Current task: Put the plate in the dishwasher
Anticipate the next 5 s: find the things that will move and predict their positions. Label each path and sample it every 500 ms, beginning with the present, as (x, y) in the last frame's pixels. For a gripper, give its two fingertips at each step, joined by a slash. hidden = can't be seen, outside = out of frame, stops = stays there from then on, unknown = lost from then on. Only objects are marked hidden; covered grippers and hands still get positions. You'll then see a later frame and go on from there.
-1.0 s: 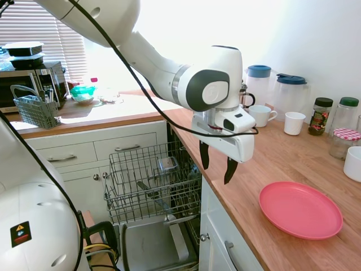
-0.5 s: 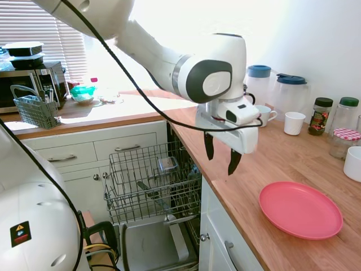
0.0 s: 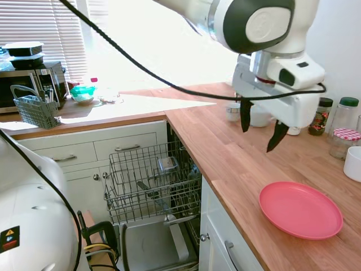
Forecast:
pink plastic plate: (301, 210) (301, 210) (301, 210) (301, 210) (301, 210) (301, 210) (297, 207) (296, 203) (298, 200) (252, 170) (155, 170)
white robot gripper with black fingers: (244, 133)/(267, 152) (284, 147)/(313, 175) (312, 177)/(344, 212) (314, 200)/(343, 238) (309, 210)/(332, 246) (307, 212)/(322, 241) (308, 217)/(315, 235) (311, 221)/(314, 230) (315, 223)/(315, 227) (272, 181)/(274, 186) (170, 170)/(172, 175)

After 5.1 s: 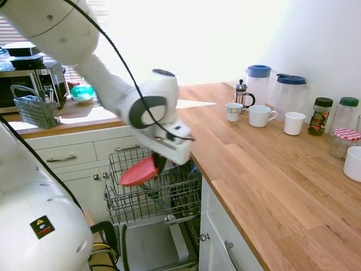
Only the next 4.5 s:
pink plastic plate: (141, 171) (117, 163) (94, 155) (118, 127) (143, 131) (146, 157) (146, 167) (146, 171) (141, 173) (140, 173)
white robot gripper with black fingers: (156, 169)/(158, 174) (126, 158)/(128, 162) (95, 147)/(98, 150) (118, 121)/(122, 122) (141, 125)/(145, 126) (143, 152)/(147, 153) (143, 164)/(147, 164) (140, 171)/(148, 174) (124, 175)/(148, 187) (118, 164)/(137, 178)

